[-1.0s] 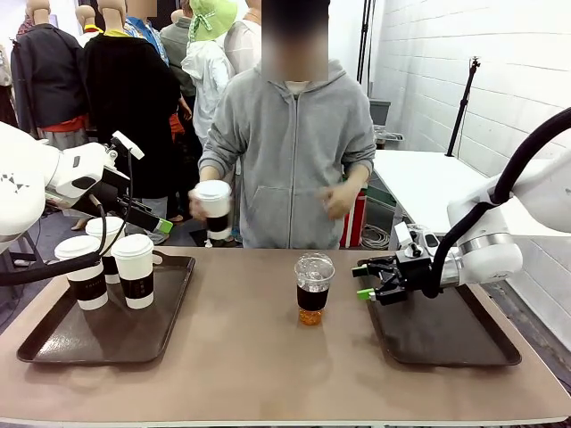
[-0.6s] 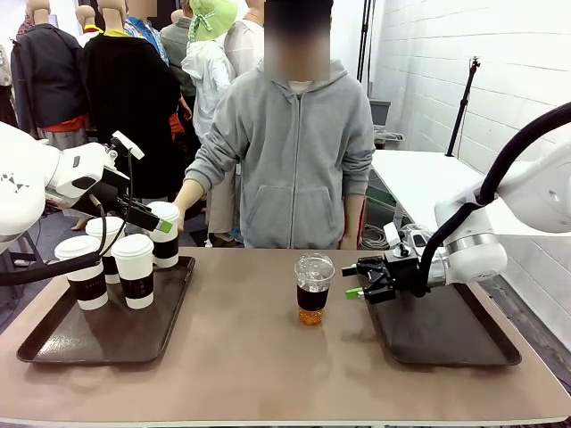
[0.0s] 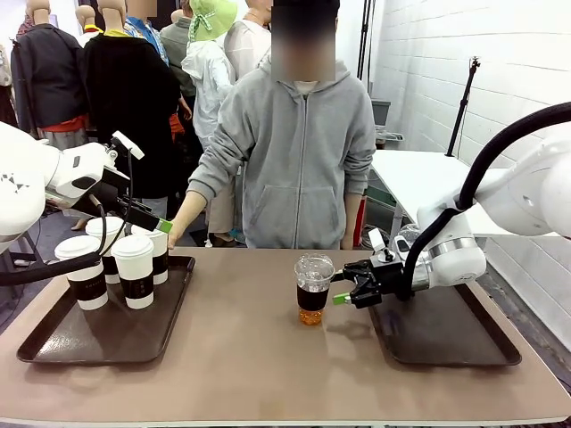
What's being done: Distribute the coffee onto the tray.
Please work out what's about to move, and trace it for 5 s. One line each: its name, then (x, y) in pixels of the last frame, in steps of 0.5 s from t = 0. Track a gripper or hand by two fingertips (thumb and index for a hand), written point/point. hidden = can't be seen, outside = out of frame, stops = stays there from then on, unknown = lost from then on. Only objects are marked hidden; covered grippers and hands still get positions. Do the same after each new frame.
clear plastic cup with black sleeve: (313, 288) (313, 288) (313, 288) (313, 288) (313, 288) (312, 289) (324, 284) (353, 272) (382, 278) (410, 294) (410, 304)
hand on the left: (171, 247)/(162, 248) (205, 251)/(198, 256) (238, 256)/(233, 265) (244, 256)/(240, 267) (245, 256)/(241, 267) (247, 256)/(243, 267) (241, 256)/(236, 266) (233, 255)/(228, 265) (228, 254)/(223, 265) stops
robot's right gripper: (329, 280)/(334, 299) (325, 282)/(329, 301) (318, 281)/(323, 301) (309, 282)/(315, 301) (306, 285)/(312, 301) (305, 286)/(310, 300) (308, 277)/(315, 291) (333, 262)/(341, 277) (385, 275)/(396, 292) (399, 290)/(408, 308) (399, 300)/(409, 317)

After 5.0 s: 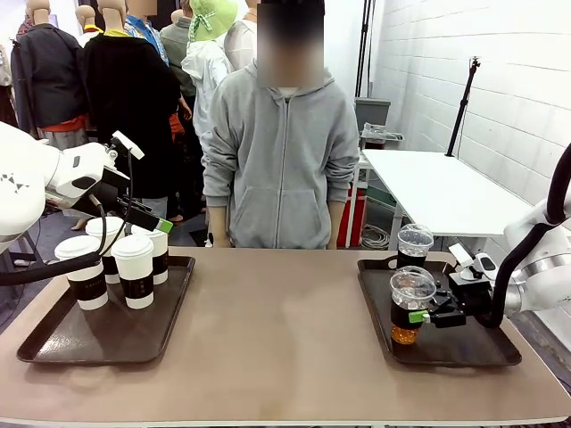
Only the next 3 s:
robot's right gripper: (399, 300)/(409, 317) (399, 298)/(407, 314) (399, 298)/(408, 316) (399, 296)/(410, 314) (411, 302)/(421, 318) (436, 306)/(445, 321) (440, 306)/(448, 322)

